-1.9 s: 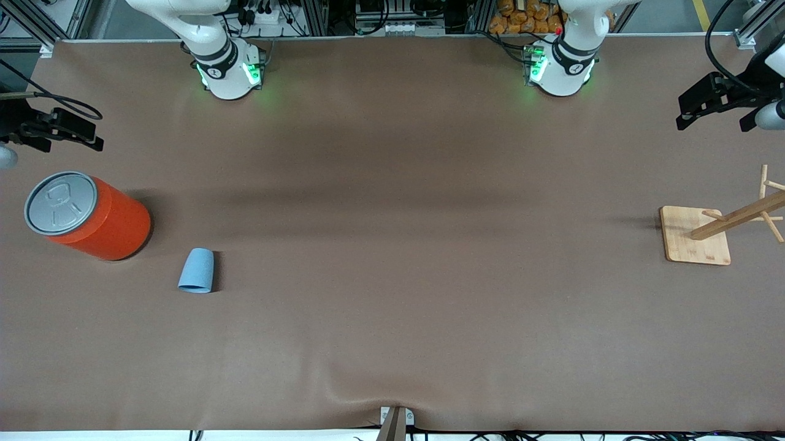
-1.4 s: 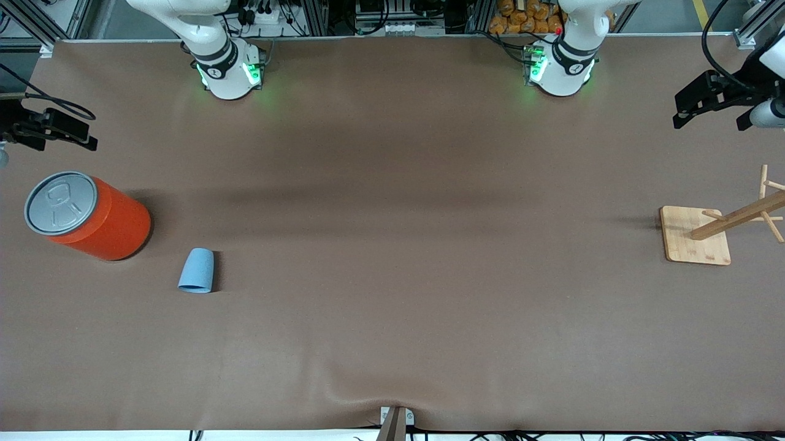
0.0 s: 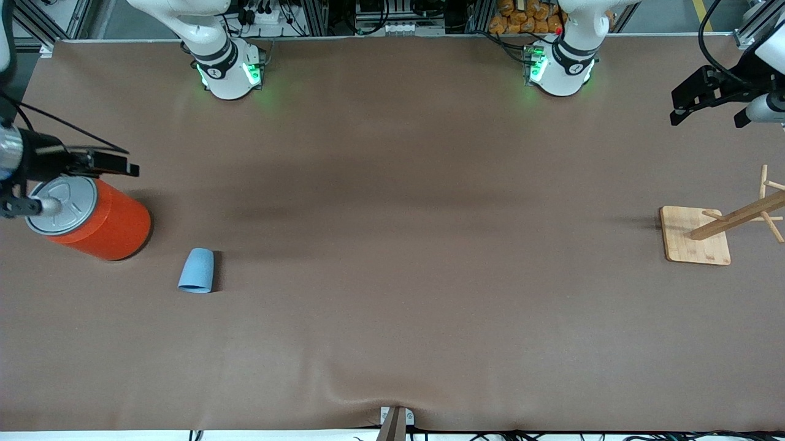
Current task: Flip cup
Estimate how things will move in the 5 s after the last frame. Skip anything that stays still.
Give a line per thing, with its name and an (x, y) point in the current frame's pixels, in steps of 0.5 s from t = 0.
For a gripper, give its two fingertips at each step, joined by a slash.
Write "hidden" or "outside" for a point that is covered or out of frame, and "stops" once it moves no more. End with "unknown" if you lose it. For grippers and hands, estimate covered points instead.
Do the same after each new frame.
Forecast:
blue cup: (198, 271) (198, 271) (198, 271) (198, 271) (198, 271) (198, 271) (198, 271) (209, 269) (233, 270) (283, 267) (343, 250)
robot's left gripper: (674, 122)/(733, 123) (675, 121)/(734, 123) (676, 121)/(736, 122) (675, 124)/(735, 125) (658, 123)/(717, 127) (652, 123)/(711, 127) (644, 125)/(702, 131) (620, 128)/(678, 137) (580, 143)/(633, 153) (518, 188)/(562, 201) (488, 205)/(528, 214)
robot's right gripper: (101, 173)/(137, 171) (132, 186)/(169, 181) (143, 207)/(179, 204) (158, 227)/(194, 223) (174, 246)/(208, 244) (174, 260)/(206, 260) (185, 267)/(216, 267) (195, 270)/(220, 269) (217, 269)/(243, 260) (257, 278)/(279, 258) (345, 264)/(354, 240)

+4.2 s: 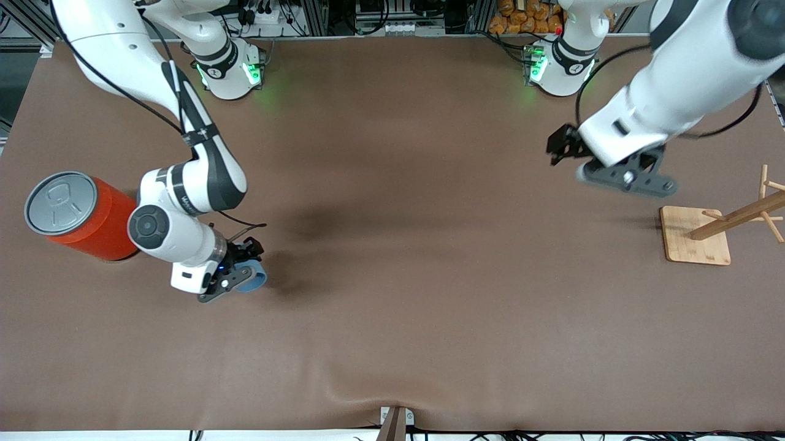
blue cup: (247, 272) (311, 262) (368, 240) (379, 242) (380, 243) (380, 243) (380, 243) (380, 243) (380, 243) (382, 243) (400, 244)
robot's left gripper: (552, 163)/(600, 174) (498, 196)/(540, 207) (485, 215)/(524, 224) (475, 240)/(510, 245) (436, 252)/(465, 253) (398, 249)/(421, 250) (395, 245)/(412, 249) (383, 235)/(396, 236) (383, 234)/(392, 235) (382, 237)/(383, 237) (388, 242)/(389, 242)
robot's right gripper: (233, 273)/(257, 259) (294, 273)/(311, 250) (366, 252)/(371, 228) (369, 252)/(372, 224) (329, 245)/(345, 216) (229, 271)/(260, 246) (160, 264)/(202, 250) (118, 251)/(162, 245) (90, 226)/(134, 224) (73, 212)/(118, 212) (72, 198)/(118, 196)

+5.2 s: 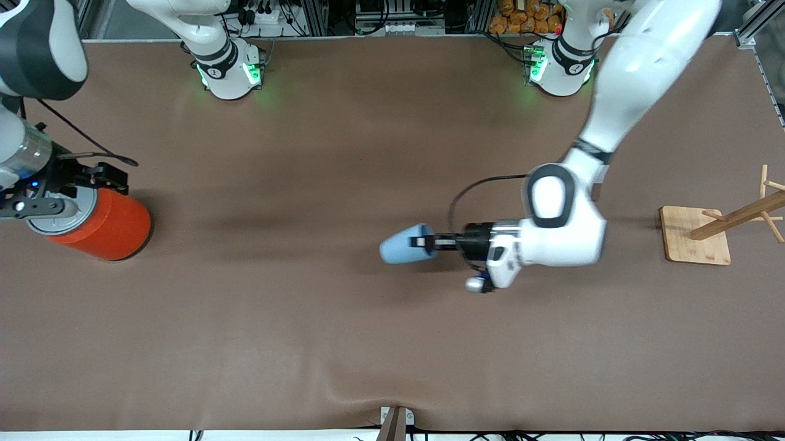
blue cup: (407, 245) (515, 250) (576, 248) (637, 246) (655, 250) (651, 257) (641, 263) (614, 264) (587, 265) (580, 266) (580, 266)
robot's left gripper: (409, 242)/(410, 242) (518, 248)/(519, 248) (609, 244)/(611, 244) (646, 240)/(648, 240) (647, 239)/(649, 239) (647, 246)/(650, 246) (629, 256)/(631, 256) (593, 253)/(596, 253) (573, 253)/(575, 253) (562, 259)/(571, 260) (579, 260)/(618, 264)
robot's right gripper: (77, 194)/(125, 191) (79, 185)/(128, 181) (75, 176)/(122, 177) (68, 175)/(117, 174) (65, 171)/(114, 168) (65, 165)/(115, 162) (61, 165)/(111, 162) (61, 163)/(110, 164) (49, 162)/(99, 164) stops

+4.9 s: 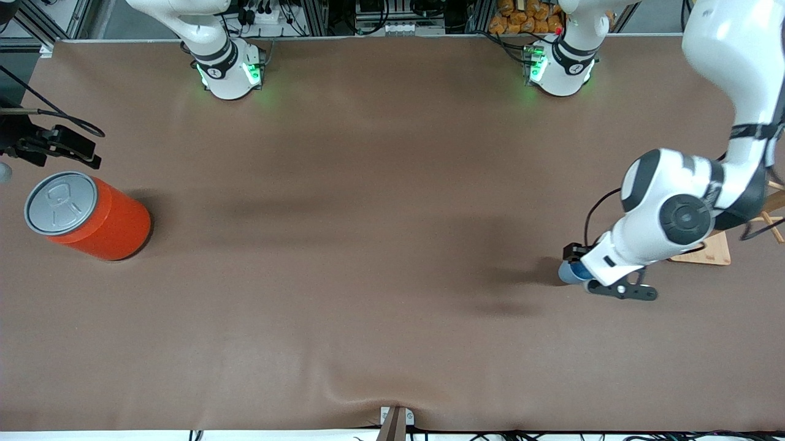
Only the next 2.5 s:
robot's left gripper: (573, 261)/(607, 265) (654, 243)/(709, 247) (710, 183)/(774, 181) (691, 176)/(752, 178) (649, 151)/(708, 157) (643, 120)/(699, 126)

